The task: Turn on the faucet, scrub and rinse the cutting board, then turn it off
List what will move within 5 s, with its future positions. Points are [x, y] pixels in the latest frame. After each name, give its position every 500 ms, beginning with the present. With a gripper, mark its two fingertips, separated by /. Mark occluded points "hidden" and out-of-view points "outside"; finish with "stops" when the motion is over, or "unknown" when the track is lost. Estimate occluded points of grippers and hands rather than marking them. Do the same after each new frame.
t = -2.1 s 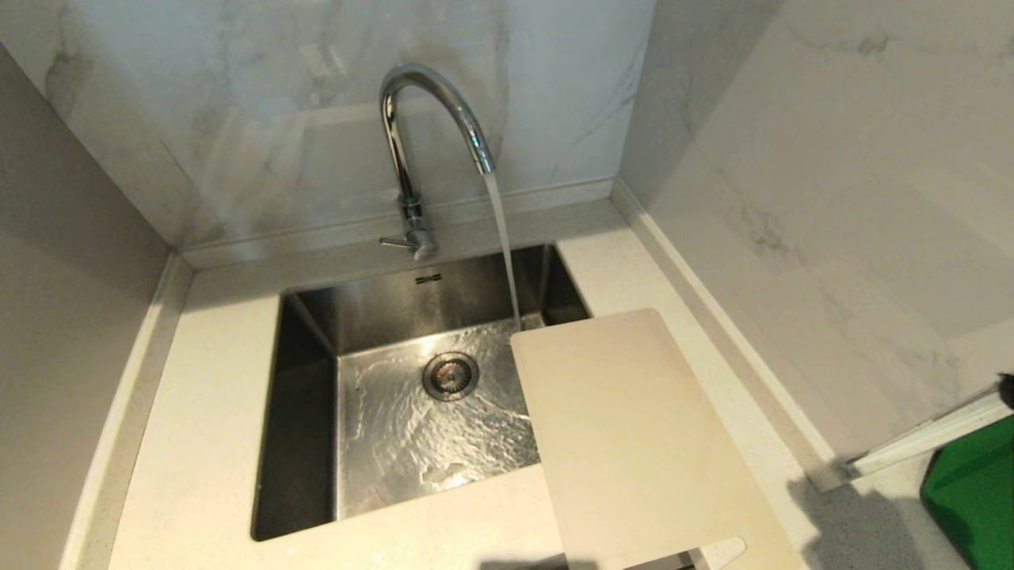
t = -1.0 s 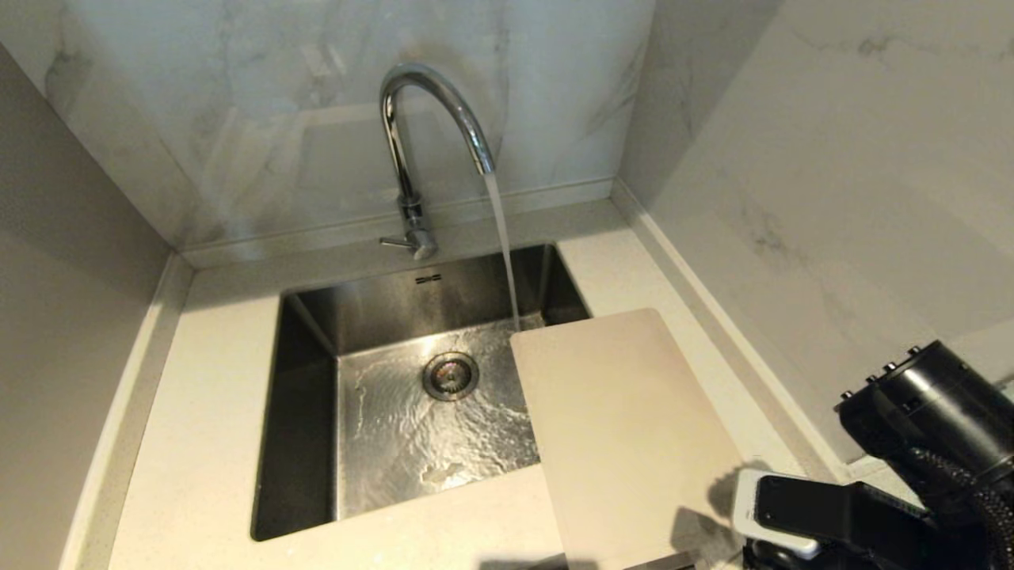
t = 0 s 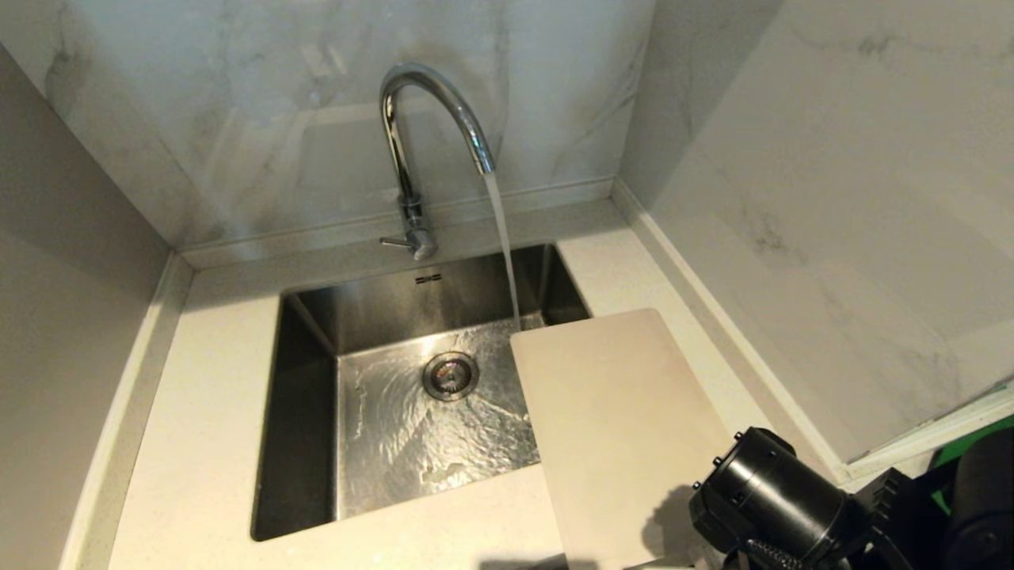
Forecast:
robot's right gripper: outside outside/[682, 567] outside/[689, 568] outside/[688, 568] outside/[682, 560] outside/[669, 561] outside outside outside outside outside

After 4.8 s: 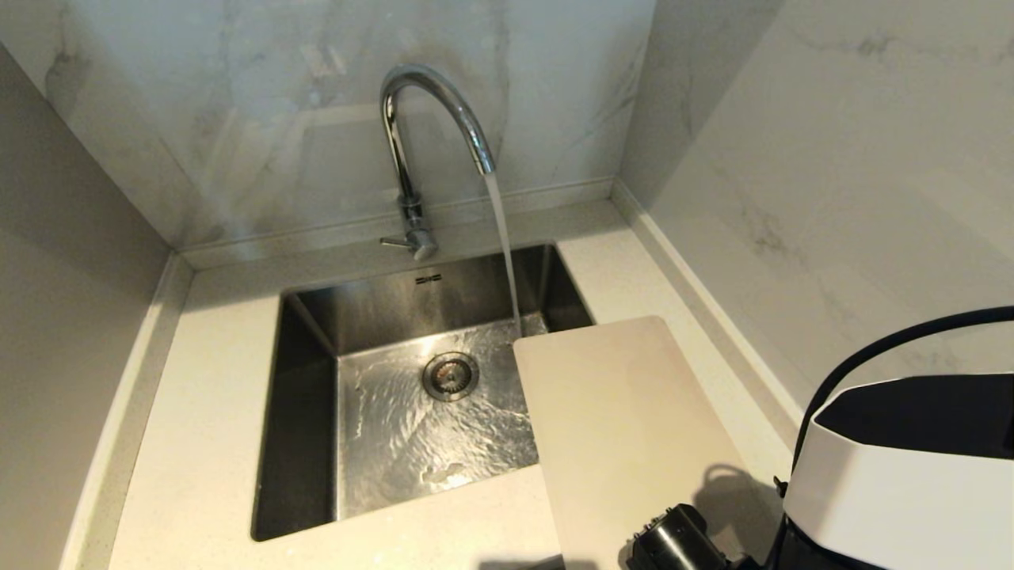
beige cutting board: [635, 461] [638, 470] [633, 466] [654, 461] [667, 450] [688, 447] [708, 454] [683, 421] [646, 402] [583, 425] [519, 448]
robot's right gripper: outside outside outside outside [726, 546]/[719, 530] [741, 493]/[735, 481] [763, 471]/[758, 460] [767, 448]/[763, 437] [745, 442]/[742, 430] [712, 456]/[707, 445] [655, 504]/[649, 492]

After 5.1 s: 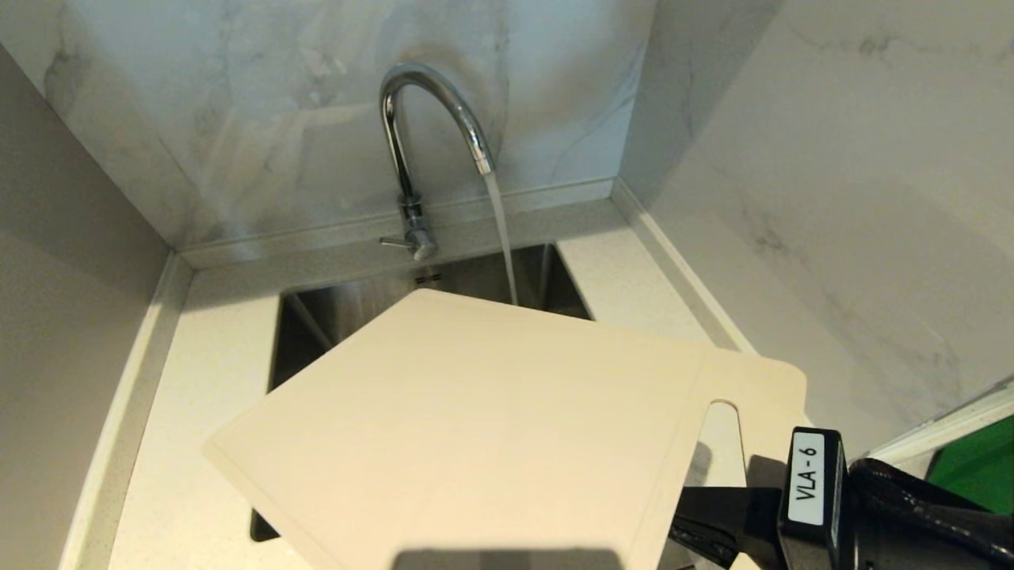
beige cutting board: [510, 451] [457, 471] [434, 474] [455, 464] [464, 456] [468, 428] [472, 401] [484, 378] [498, 357] [516, 341] [512, 329]
robot's right gripper: [650, 509]/[645, 498] [596, 516]/[590, 507] [586, 493]/[579, 487] [590, 469]/[582, 465] [590, 459]/[581, 457] [570, 392]/[562, 390] [552, 383]/[544, 382] [567, 361]/[560, 360] [572, 344]/[565, 342] [589, 331]/[583, 329] [581, 321]/[576, 318]

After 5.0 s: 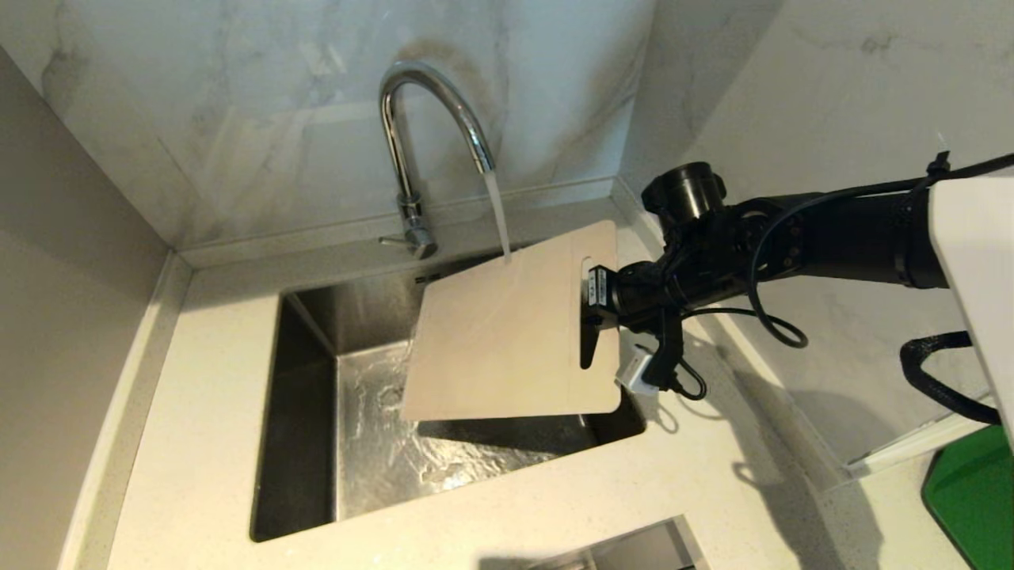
beige cutting board: [512, 329] [503, 330] [494, 331] [480, 332] [471, 335] [469, 338] [471, 344] [470, 349] [457, 348] [451, 330] [447, 319]
robot's right gripper: [581, 321]/[576, 318] [571, 315]/[565, 313] [560, 321]/[555, 319] [545, 323]/[540, 321] [537, 321]/[532, 319] [535, 323]/[530, 321] [537, 329]/[532, 327] [541, 331]/[536, 329] [533, 328]/[528, 326] [535, 313]/[530, 310] [534, 306]/[529, 303]

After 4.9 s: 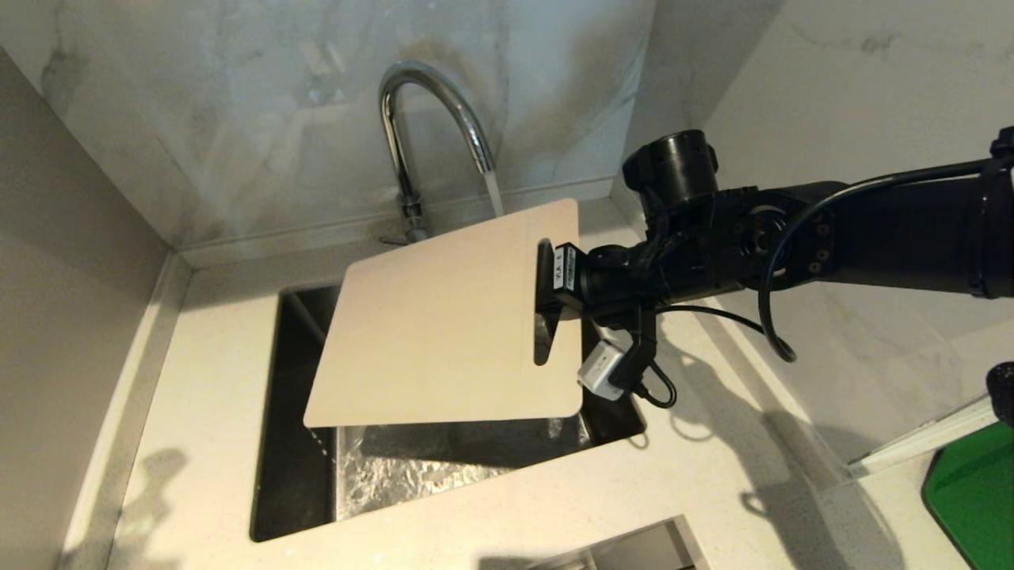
beige cutting board: [448, 321] [443, 312] [439, 315] [430, 329] [420, 342] [417, 349] [418, 350] [421, 350] [432, 352] stops
yellow and green sponge: hidden hidden hidden [100, 122] [251, 198] [366, 245] [417, 277] [429, 298] [405, 318] [364, 340] [321, 359]
robot's left gripper: outside outside outside [119, 134]/[120, 131] [266, 204]/[267, 202] [379, 259]/[380, 257] [422, 280]/[424, 278] [433, 304]/[435, 303] [412, 318]/[413, 317] [366, 346]/[367, 345] [316, 374]/[317, 373]
robot's right gripper: [534, 307]/[529, 304] [532, 298]/[526, 294] [530, 301]/[525, 298] [522, 313]/[517, 309] [513, 319]/[507, 316] stops

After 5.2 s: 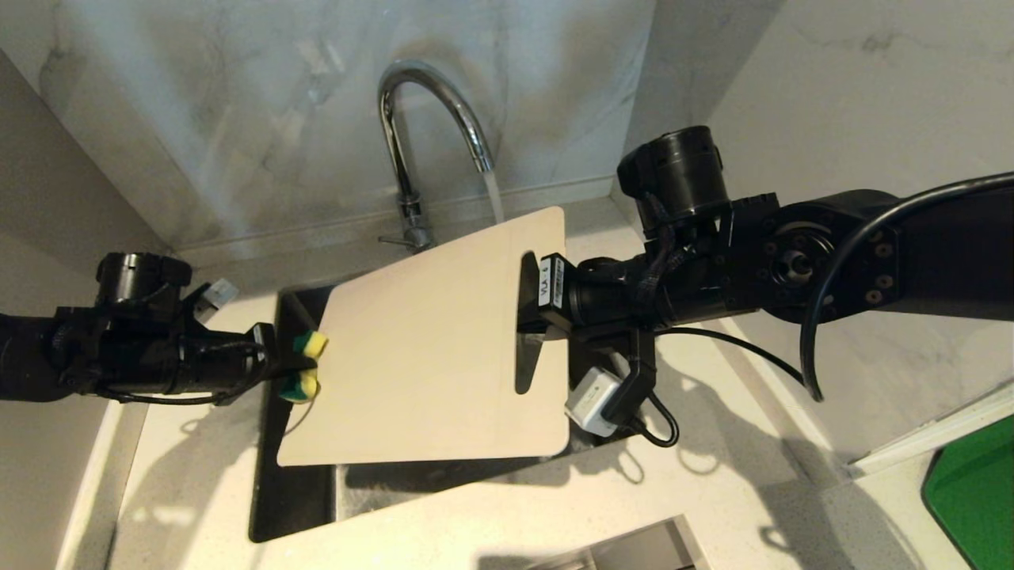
yellow and green sponge: [304, 367] [338, 345] [371, 323] [400, 303] [366, 309] [331, 315] [389, 297] [440, 326] [408, 361] [353, 389] [297, 416]
robot's left gripper: [307, 368]/[309, 367] [364, 280]/[365, 279] [446, 264]/[447, 262] [397, 308]/[398, 307] [337, 334]/[338, 333] [310, 332]/[311, 331] [394, 295]/[395, 294] [454, 332]/[456, 331] [413, 363]/[415, 362] [352, 398]/[353, 397] [298, 418]/[299, 417]

